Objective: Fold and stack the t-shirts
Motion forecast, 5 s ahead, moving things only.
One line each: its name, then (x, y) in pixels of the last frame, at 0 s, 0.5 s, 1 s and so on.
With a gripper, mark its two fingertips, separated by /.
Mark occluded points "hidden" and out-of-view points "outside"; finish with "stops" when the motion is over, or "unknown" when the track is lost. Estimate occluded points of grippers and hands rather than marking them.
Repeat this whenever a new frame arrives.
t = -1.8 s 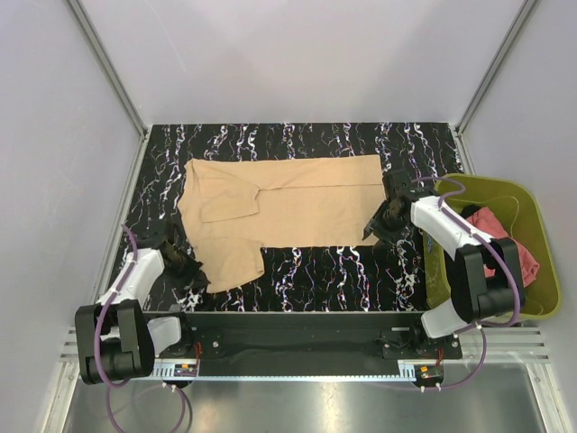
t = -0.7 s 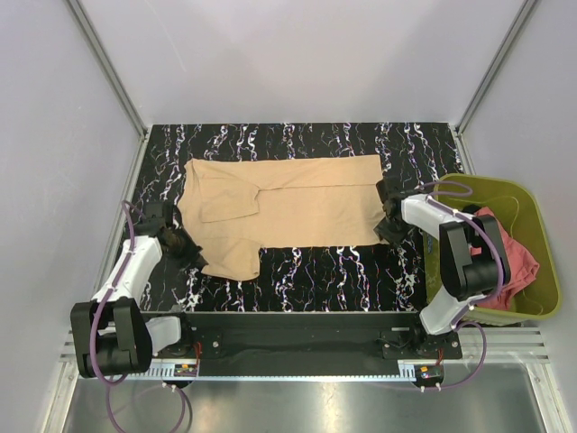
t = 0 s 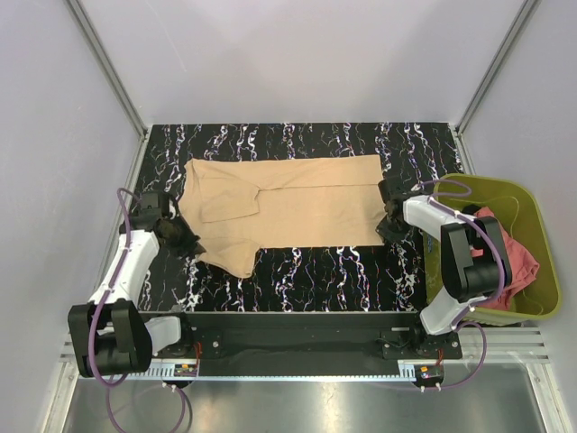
tan t-shirt: (276, 206) (279, 203) (283, 192) (284, 189) stops
robot's left gripper: (203, 250)/(203, 250) (200, 216)/(200, 216) (201, 178)/(201, 178) (204, 166)/(204, 166) (205, 162)/(205, 162) (205, 162)/(205, 162) (205, 165)/(205, 165) (207, 166)/(207, 166) (207, 166)/(208, 165) (196, 177)/(203, 172) (203, 207)/(206, 205)
robot's right gripper: (387, 242)/(387, 242) (385, 230)/(385, 230) (383, 211)/(383, 211) (385, 197)/(385, 197) (384, 194)/(384, 194) (384, 191)/(384, 191) (382, 190)/(382, 190) (377, 184)/(391, 192) (361, 186)/(375, 193) (357, 186)/(371, 194) (365, 190)/(371, 194)

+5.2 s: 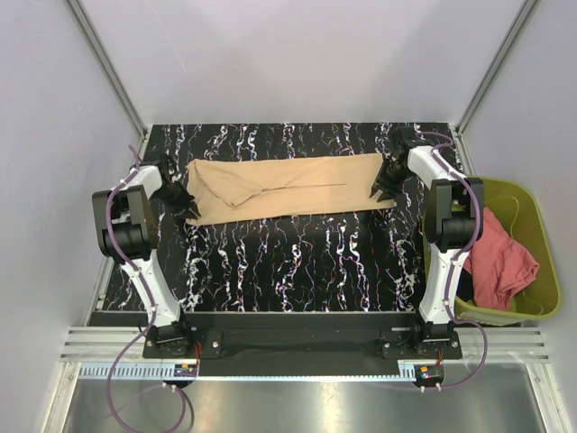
robot's left gripper: (196, 218)/(199, 215) (198, 202)/(204, 197) (200, 214)/(206, 209) (219, 200)/(227, 191) (231, 206)/(238, 194) (237, 204)/(239, 200) (247, 187)/(247, 186) (249, 178)/(250, 177) (255, 175)/(262, 168) (239, 168)/(249, 161) (210, 179)/(217, 171)
robot's right gripper: (371, 197)/(377, 200) (372, 197)/(381, 202) (378, 208)/(387, 213) (378, 199)/(388, 205) (376, 200)/(387, 207) (376, 200)/(387, 206) (376, 200)/(387, 206) (376, 201)/(387, 207) (376, 202)/(386, 208) (371, 199)/(382, 206) (283, 161)/(292, 165)

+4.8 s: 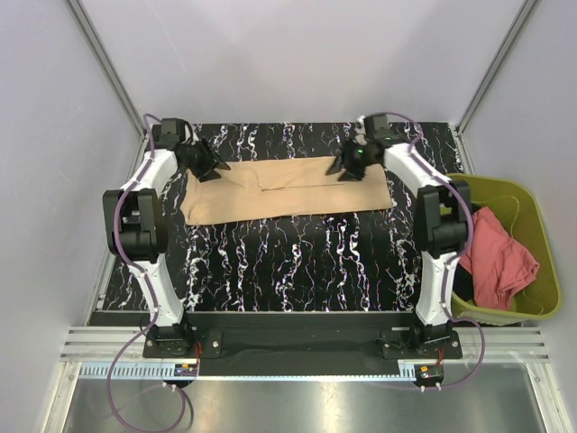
robot's left gripper: (220, 176)/(229, 168) (210, 188)/(216, 181) (204, 190)/(210, 182) (205, 190)/(211, 182) (205, 190)/(210, 182) (205, 190)/(210, 182) (204, 191)/(209, 183) (203, 191)/(208, 183) (199, 202)/(204, 194) (204, 207)/(208, 203) (202, 203)/(206, 199)
robot's right gripper: (327, 175)/(337, 180) (263, 161)/(270, 165) (255, 171)/(260, 173) (252, 174)/(256, 176) (253, 174)/(253, 174) (255, 173)/(255, 173) (259, 170)/(259, 170) (263, 173)/(264, 173) (293, 159)/(305, 165) (343, 190)/(343, 190) (350, 207)/(350, 207)

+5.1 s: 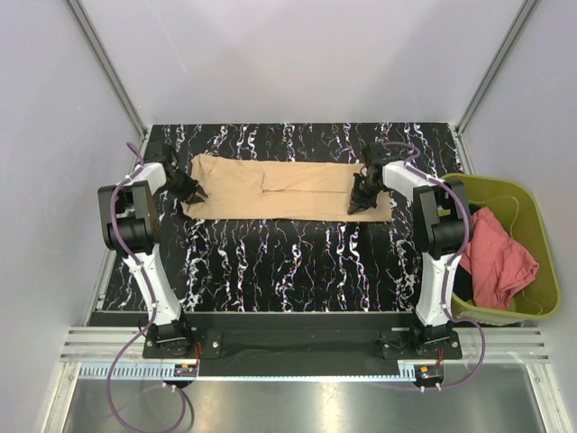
tan t-shirt: (287, 189) (275, 221) (275, 221) (275, 221) (283, 222) (289, 220) (293, 220) (293, 220) (291, 219) stops
robot's left gripper: (202, 200)/(205, 196) (197, 186)/(203, 180) (217, 174)/(222, 171) (238, 180)/(239, 180) (261, 169)/(262, 168) (285, 164)/(287, 162) (291, 164)/(295, 161) (281, 171)/(285, 167) (291, 165)/(296, 161) (255, 162)/(273, 154) (231, 281)/(251, 274)
robot's right gripper: (350, 213)/(350, 213) (303, 271)/(303, 271) (308, 238)/(310, 238) (333, 231)/(333, 231) (326, 253)/(326, 253) (292, 267)/(292, 267) (290, 265)/(290, 265) (304, 270)/(304, 270) (290, 272)/(290, 272) (307, 265)/(318, 269) (323, 299)/(337, 305)

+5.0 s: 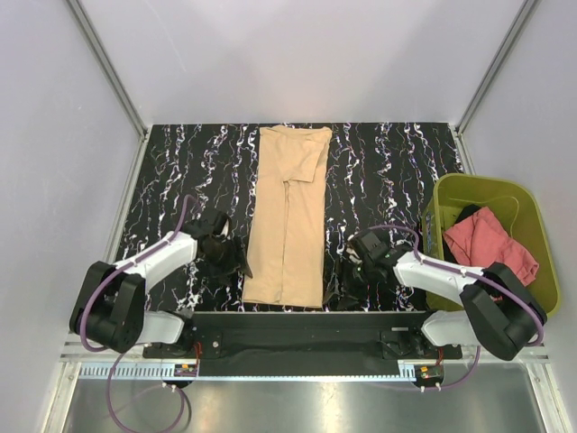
tan t-shirt: (288, 217) (288, 217) (288, 217) (288, 217) (291, 217) (291, 217) (293, 211) (293, 201) (292, 192) (292, 183) (292, 182)
robot's left gripper: (231, 283)/(251, 275) (235, 288)/(253, 279) (243, 294)/(257, 285) (243, 302)/(257, 293) (234, 305)/(250, 295) (245, 305)/(258, 298) (254, 295)/(254, 295) (269, 209)/(269, 209) (262, 187)/(262, 187) (253, 182)/(259, 178) (242, 206)/(257, 198)
robot's right gripper: (324, 301)/(337, 307) (319, 302)/(327, 307) (313, 298)/(322, 304) (313, 300)/(321, 305) (324, 305)/(324, 305) (325, 306)/(325, 306) (328, 303)/(328, 303) (323, 214)/(323, 214) (327, 194)/(327, 194) (326, 179)/(331, 184) (335, 203)/(347, 214)

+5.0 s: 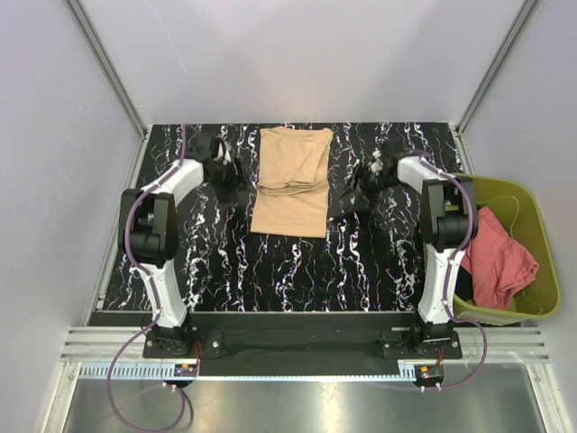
tan t-shirt: (292, 182) (292, 182) (295, 188) (296, 197) (296, 203) (297, 205) stops
robot's left gripper: (241, 201)/(256, 193) (253, 228)/(262, 223) (260, 237)/(261, 236) (253, 258)/(267, 253) (263, 233)/(269, 231) (251, 214)/(263, 207) (256, 219)/(262, 216) (272, 212)/(275, 210) (257, 215)/(260, 212) (277, 224)/(279, 222) (253, 237)/(263, 229)
robot's right gripper: (336, 199)/(347, 210) (324, 226)/(330, 231) (328, 237)/(328, 237) (334, 241)/(340, 245) (331, 214)/(332, 215) (322, 195)/(323, 196) (331, 207)/(334, 209) (328, 201)/(330, 204) (323, 217)/(326, 219) (324, 227)/(325, 228) (333, 237)/(338, 243)

